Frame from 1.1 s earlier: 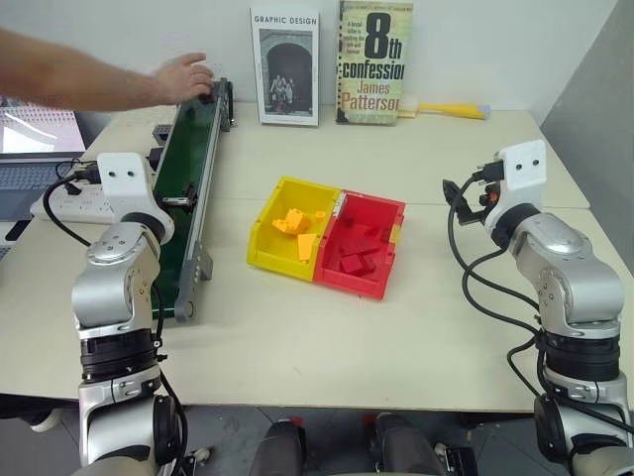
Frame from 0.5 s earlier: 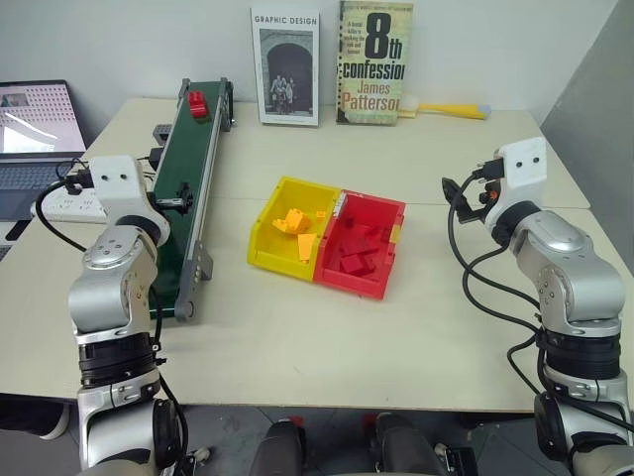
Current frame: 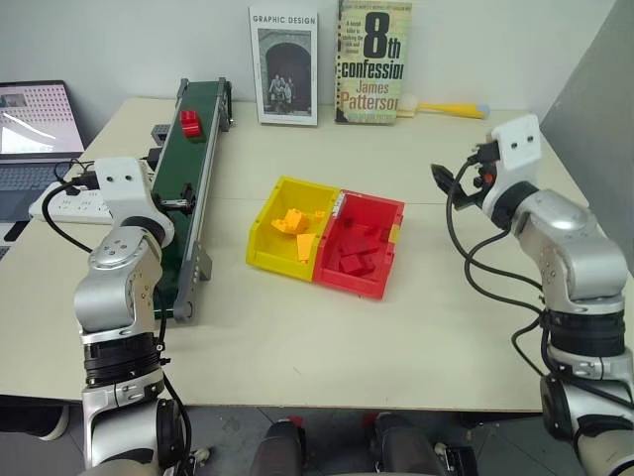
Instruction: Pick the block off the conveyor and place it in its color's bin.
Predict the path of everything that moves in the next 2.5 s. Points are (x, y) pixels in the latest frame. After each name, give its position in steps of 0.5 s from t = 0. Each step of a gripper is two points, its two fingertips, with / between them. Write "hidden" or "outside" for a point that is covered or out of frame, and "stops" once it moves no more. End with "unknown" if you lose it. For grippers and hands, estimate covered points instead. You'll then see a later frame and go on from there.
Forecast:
red block: (190, 123) (189, 144) (180, 168) (180, 189) (211, 181) (243, 174)
left gripper: (133, 186)/(188, 185) (137, 190)/(191, 189) (138, 192)/(191, 192) (155, 193)/(203, 194) (198, 179)/(236, 182) (241, 165)/(268, 170)
right gripper: (431, 165)/(482, 145) (357, 198)/(377, 156) (352, 210)/(369, 164) (357, 214)/(373, 168) (370, 216)/(387, 169) (383, 219)/(400, 171)

